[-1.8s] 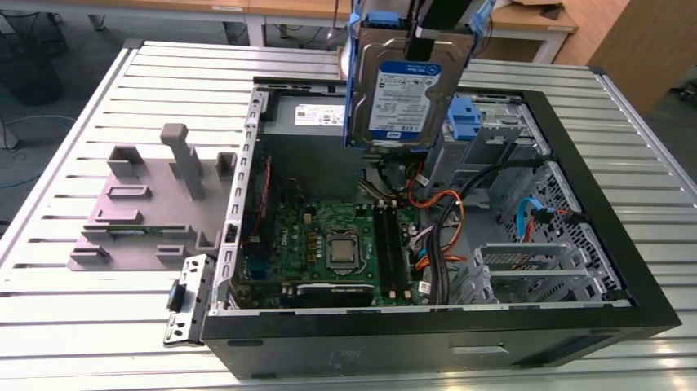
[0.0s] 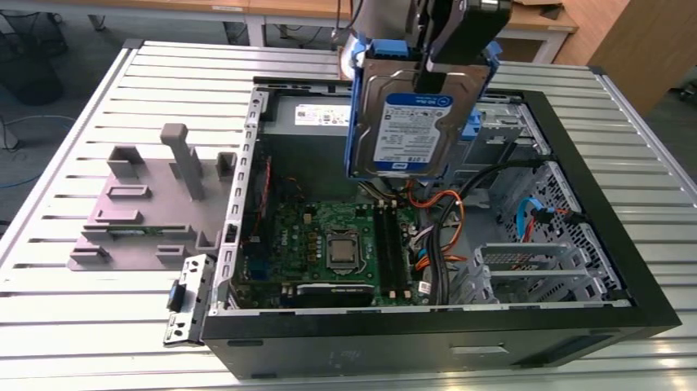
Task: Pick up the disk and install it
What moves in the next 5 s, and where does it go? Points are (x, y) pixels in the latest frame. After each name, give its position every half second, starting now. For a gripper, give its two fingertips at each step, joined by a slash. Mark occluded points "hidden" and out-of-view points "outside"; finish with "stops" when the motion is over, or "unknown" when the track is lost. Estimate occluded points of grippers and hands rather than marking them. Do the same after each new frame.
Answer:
hard drive in blue caddy: (415, 115) (418, 122) (420, 127) (420, 130) (425, 131) (430, 131) (436, 131) (439, 131) (441, 133) (443, 137) (446, 146)
black two-finger gripper: (427, 91)/(425, 77) (430, 100)/(428, 85) (432, 106)/(429, 90) (432, 110)/(430, 95) (438, 110)/(435, 95) (443, 110)/(440, 95) (450, 110)/(446, 95) (453, 111)/(450, 95) (456, 113)/(452, 98) (458, 118)/(455, 103) (461, 127)/(458, 111)

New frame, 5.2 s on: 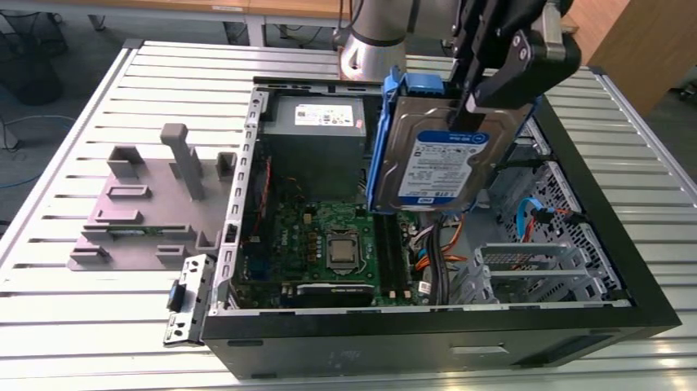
hard drive in blue caddy: (448, 149) (452, 154) (460, 159) (476, 159) (488, 160) (499, 162) (506, 168) (513, 173) (520, 179) (526, 185) (533, 190)
black two-finger gripper: (463, 130)/(460, 114) (468, 136)/(464, 120) (476, 141)/(472, 125) (494, 143)/(489, 127) (508, 145)/(503, 129) (520, 148)/(515, 132) (529, 154)/(523, 138) (538, 161)/(532, 144) (546, 167)/(540, 150) (554, 173)/(548, 156) (562, 180)/(554, 163)

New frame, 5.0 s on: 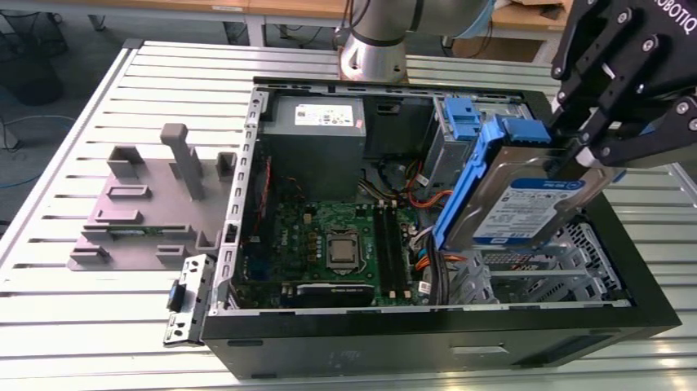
hard drive in blue caddy: (533, 190) (541, 193) (550, 195) (550, 195) (558, 196) (571, 197) (575, 201) (579, 204) (584, 205) stops
black two-finger gripper: (562, 180)/(554, 163) (572, 183)/(565, 166) (583, 186)/(575, 168) (583, 186)/(575, 168) (592, 187)/(584, 169) (607, 189)/(598, 171) (612, 193)/(603, 175) (616, 196)/(607, 179) (621, 197)/(612, 180) stops

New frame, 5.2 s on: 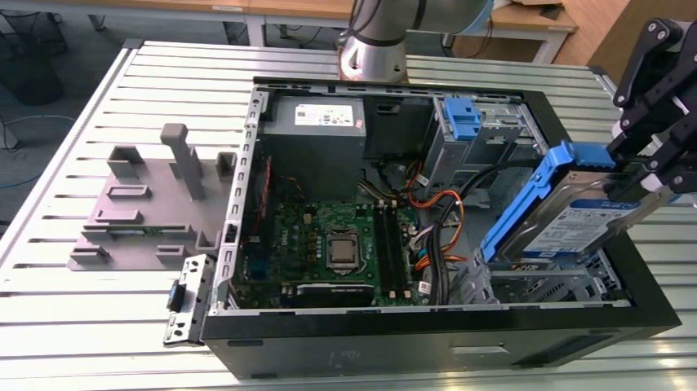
hard drive in blue caddy: (586, 207) (586, 208) (586, 209) (587, 209) (586, 209) (586, 210) (585, 210) (585, 211) (585, 211) (579, 215) (576, 219)
black two-finger gripper: (623, 201)/(614, 184) (623, 202)/(614, 184) (623, 202)/(615, 185) (624, 202)/(615, 185) (623, 203)/(614, 185) (622, 203)/(613, 186) (621, 204)/(613, 186) (621, 204)/(612, 187) (621, 204)/(612, 187) (613, 211)/(605, 194) (608, 216)/(599, 200)

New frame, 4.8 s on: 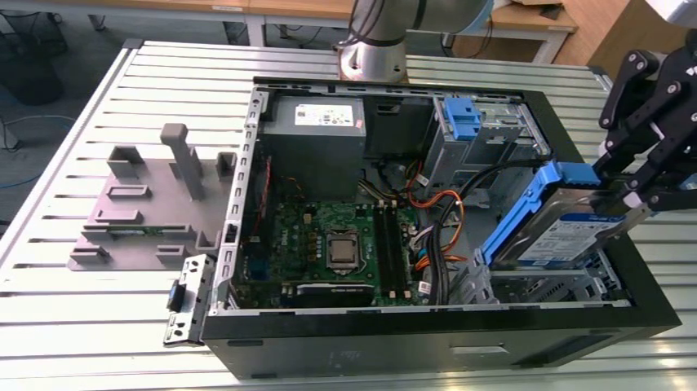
hard drive in blue caddy: (576, 218) (575, 220) (573, 221) (569, 225) (564, 229) (560, 233) (556, 236) (552, 239) (548, 243) (543, 245) (542, 245)
black two-finger gripper: (609, 215)/(600, 199) (606, 217)/(598, 201) (603, 219)/(595, 203) (597, 224)/(590, 208) (591, 229)/(584, 214) (585, 235)/(577, 219) (579, 240)/(571, 225) (573, 245)/(566, 230) (568, 251)/(561, 236) (564, 254)/(556, 239) (563, 255)/(556, 240)

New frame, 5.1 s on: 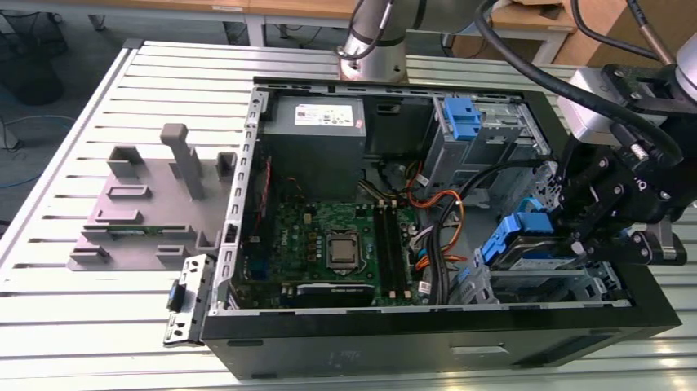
hard drive in blue caddy: (542, 245) (519, 262) (505, 272) stops
black two-finger gripper: (563, 255)/(555, 240) (565, 259)/(549, 227) (565, 262)/(544, 220) (562, 262)/(542, 221) (559, 262)/(540, 222) (559, 262)/(540, 222) (560, 261)/(541, 221) (562, 261)/(542, 219) stops

